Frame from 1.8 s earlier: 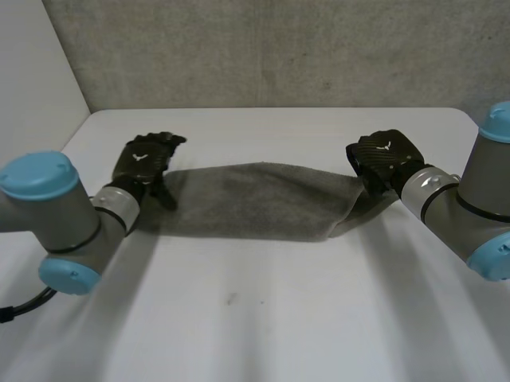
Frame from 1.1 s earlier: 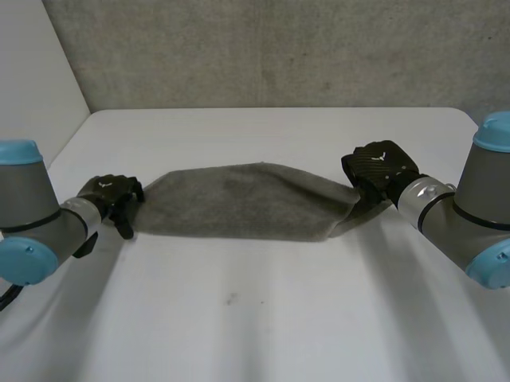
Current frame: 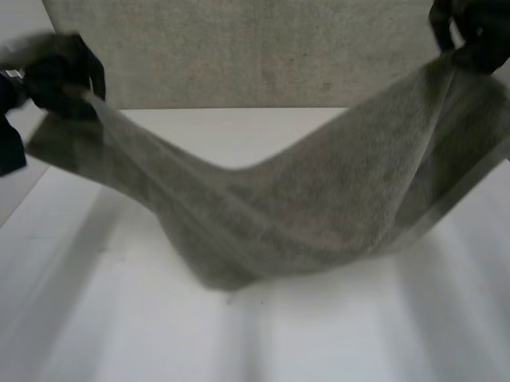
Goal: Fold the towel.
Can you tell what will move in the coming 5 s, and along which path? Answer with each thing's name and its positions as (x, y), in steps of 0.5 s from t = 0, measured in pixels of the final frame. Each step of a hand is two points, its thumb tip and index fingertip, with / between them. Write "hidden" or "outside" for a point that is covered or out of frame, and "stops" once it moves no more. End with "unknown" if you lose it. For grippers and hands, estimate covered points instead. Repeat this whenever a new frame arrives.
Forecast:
gray towel: (281, 189) (262, 93) (257, 103) (277, 219) (297, 248) (311, 261) (313, 256) (307, 239) (250, 128) (259, 161) (267, 190)
left robot hand: (91, 115)/(100, 98) (84, 54)/(96, 46) (103, 95)/(115, 88) (137, 210)/(148, 198) (142, 198)/(154, 186) (153, 171)/(166, 160) (156, 157)/(169, 147) (154, 153)/(167, 142) (151, 103)/(162, 91) (146, 176)/(160, 161) (138, 217)/(154, 201)
right robot hand: (457, 60)/(447, 52) (439, 37)/(427, 25) (411, 112)/(395, 98) (415, 278)/(388, 262) (435, 301)/(395, 275) (365, 233)/(330, 190) (327, 197)/(299, 156) (308, 184)/(291, 157) (344, 114)/(324, 93) (348, 199)/(325, 175) (362, 235)/(348, 207)

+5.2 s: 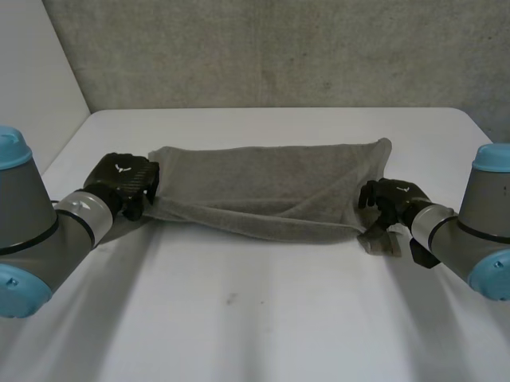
gray towel: (267, 192) (266, 191) (265, 190) (265, 191) (265, 201) (265, 202) (265, 202) (265, 202) (267, 197) (287, 193) (275, 232)
left robot hand: (135, 217)/(151, 202) (138, 230)/(156, 199) (140, 243)/(162, 195) (133, 230)/(151, 196) (131, 216)/(139, 205) (143, 240)/(153, 200) (139, 261)/(147, 219) (150, 269)/(160, 230) (142, 241)/(151, 221) (76, 213)/(104, 172) (133, 212)/(151, 188)
right robot hand: (369, 235)/(361, 206) (379, 226)/(367, 200) (390, 217)/(373, 193) (392, 224)/(375, 200) (390, 230)/(374, 208) (390, 231)/(373, 209) (390, 232)/(373, 210) (389, 235)/(372, 212) (397, 216)/(380, 193) (478, 175)/(448, 150) (399, 211)/(375, 188)

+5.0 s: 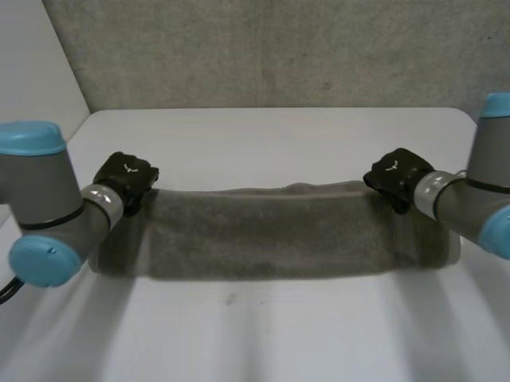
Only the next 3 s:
gray towel: (275, 232) (263, 224) (287, 227) (312, 229) (336, 232) (292, 235) (283, 237)
left robot hand: (133, 212)/(151, 188) (142, 210)/(165, 164) (139, 219)/(160, 163) (135, 228)/(155, 163) (132, 236)/(151, 162) (130, 238)/(147, 162) (136, 235)/(155, 158)
right robot hand: (399, 211)/(375, 188) (378, 206)/(344, 170) (421, 202)/(394, 168) (464, 199)/(444, 166) (507, 195)/(494, 164) (282, 273)/(252, 241) (318, 253)/(287, 193)

